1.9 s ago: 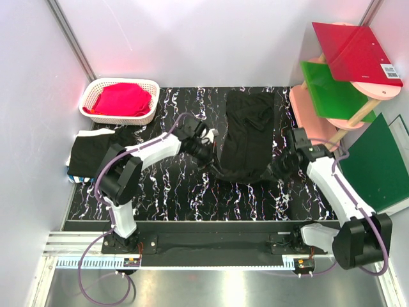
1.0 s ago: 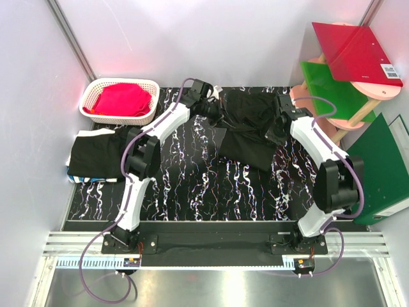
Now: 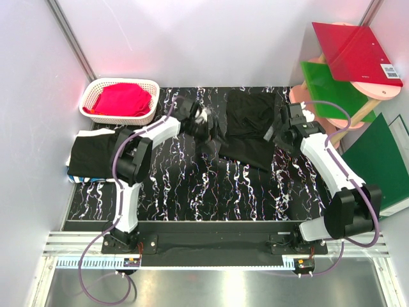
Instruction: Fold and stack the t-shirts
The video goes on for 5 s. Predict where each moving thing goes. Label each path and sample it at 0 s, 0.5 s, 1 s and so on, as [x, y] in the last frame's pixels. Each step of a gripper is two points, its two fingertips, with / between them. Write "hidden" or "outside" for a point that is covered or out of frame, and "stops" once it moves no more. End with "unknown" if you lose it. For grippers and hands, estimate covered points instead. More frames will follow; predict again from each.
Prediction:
black t-shirt: [249, 130] [249, 130] [240, 146] [232, 161] [231, 163] [231, 163] [232, 163] [234, 162] stops
left gripper: [211, 152]/[228, 144] [213, 158]/[228, 149] [208, 176]/[217, 170] [203, 193]/[205, 191] [204, 186]/[206, 185] [205, 178]/[207, 177] [208, 167]/[211, 166] [209, 158]/[213, 157] [194, 166]/[206, 164] [180, 174]/[199, 171] [196, 186]/[212, 180]
right gripper: [266, 139]/[284, 151] [268, 142]/[286, 153] [267, 144]/[284, 154] [266, 145]/[283, 155] [264, 143]/[281, 153] [262, 142]/[279, 151] [260, 141]/[278, 151] [260, 146]/[276, 158] [259, 163]/[272, 181] [259, 180]/[268, 204] [253, 193]/[263, 213]

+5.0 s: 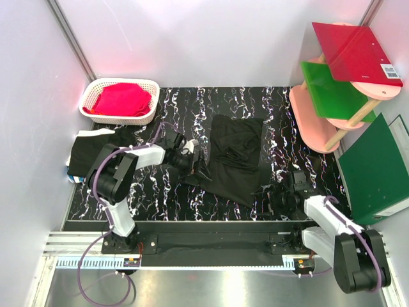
black t-shirt: [233, 160] [234, 155] [232, 158] [230, 159] [227, 152] [225, 142] [223, 133] stops
left gripper: [196, 185]/[212, 180] [209, 191]/[212, 189] [207, 190]/[210, 188] [210, 185]/[212, 183] [214, 157]/[216, 156] [218, 134]/[219, 132] [217, 121]/[218, 119] stops
right gripper: [253, 193]/[263, 214] [250, 176]/[253, 181] [246, 183]/[249, 185] [254, 162]/[256, 164] [252, 144]/[254, 146] [250, 130]/[255, 135] [247, 130]/[258, 144] [249, 143]/[259, 160] [239, 147]/[246, 162] [230, 148]/[235, 158] [232, 149]/[236, 154]

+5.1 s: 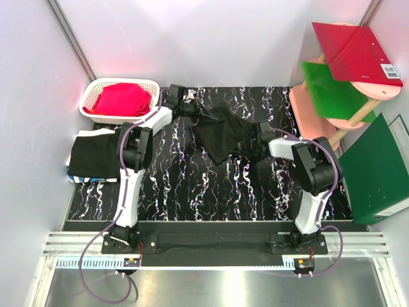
left gripper: [217, 120]/[218, 118] [216, 118]/[217, 116] [214, 117]/[215, 115] [214, 117]/[215, 115] [213, 117]/[214, 115] [212, 116]/[213, 114] stops
right gripper: [233, 149]/[236, 153] [234, 130]/[237, 133] [234, 142]/[242, 159] [226, 143]/[233, 156] [227, 146]/[230, 149] [231, 140]/[236, 146] [228, 142]/[238, 154] [227, 149]/[235, 157] [228, 143]/[234, 152] [228, 142]/[234, 149] [229, 141]/[233, 147]

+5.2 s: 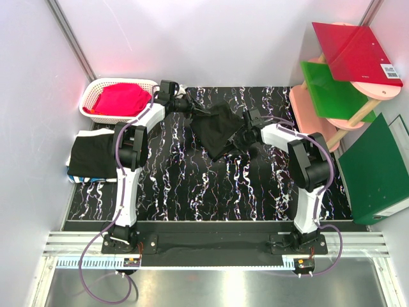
black t-shirt: [217, 129] [217, 129] [217, 129] [218, 128] [221, 125] [225, 122] [228, 120] [232, 119] [236, 118] stops
left gripper: [210, 114]/[211, 112] [209, 113]/[211, 111] [209, 113]/[210, 111] [209, 111]/[210, 109] [211, 103]/[212, 101] [212, 103]/[214, 97] [211, 109]/[216, 92] [215, 115]/[224, 102] [220, 120]/[232, 111] [222, 113]/[230, 108] [223, 108]/[225, 106]
right gripper: [229, 141]/[233, 146] [228, 138]/[231, 142] [227, 135]/[230, 138] [227, 132]/[229, 134] [234, 126]/[237, 129] [241, 117]/[244, 119] [244, 111]/[248, 114] [250, 104]/[259, 109] [256, 97]/[270, 104] [254, 100]/[262, 104] [251, 105]/[254, 107]

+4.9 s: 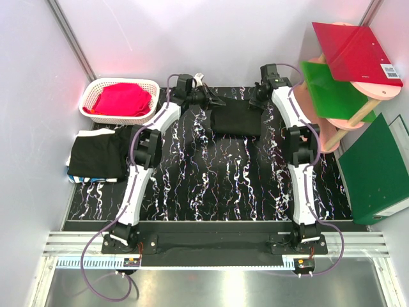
black t-shirt: [236, 117] [238, 117] [238, 120] [230, 137] [230, 138] [230, 138] [229, 137] [229, 137] [231, 137] [229, 141] [206, 146]
left gripper: [224, 106]/[226, 104] [219, 115]/[220, 113] [212, 129]/[214, 127] [207, 147]/[210, 144] [210, 142]/[212, 140] [212, 135]/[215, 133] [204, 134]/[208, 130] [194, 142]/[208, 131] [202, 144]/[212, 137] [206, 148]/[210, 146] [185, 152]/[187, 150]
right gripper: [251, 104]/[254, 106] [252, 109]/[255, 111] [249, 118]/[252, 120] [240, 136]/[243, 137] [242, 128]/[246, 129] [246, 118]/[251, 119] [252, 110]/[259, 111] [255, 116]/[264, 117] [254, 121]/[263, 122] [254, 125]/[264, 126] [255, 130]/[265, 129]

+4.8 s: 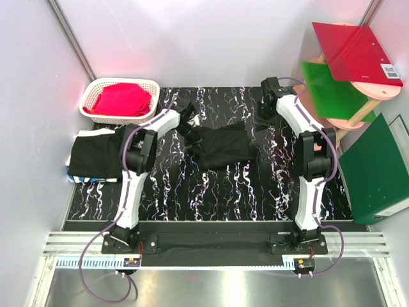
black t-shirt: [223, 146] [184, 147] [150, 145] [129, 141] [113, 146] [107, 148] [101, 150] stops
left gripper: [201, 153]/[204, 152] [163, 149]/[166, 147] [130, 141]/[134, 140] [110, 134]/[113, 133] [91, 142]/[94, 141] [83, 145]/[86, 143] [77, 146]/[81, 144] [72, 148]/[86, 142] [66, 139]/[80, 130] [90, 152]/[97, 140] [100, 159]/[105, 146]
right gripper: [255, 129]/[265, 129] [255, 131]/[265, 130] [255, 133]/[265, 132] [254, 134]/[265, 132] [254, 134]/[264, 132] [253, 134]/[263, 132] [251, 134]/[262, 132] [251, 135]/[261, 132] [251, 136]/[261, 132] stops

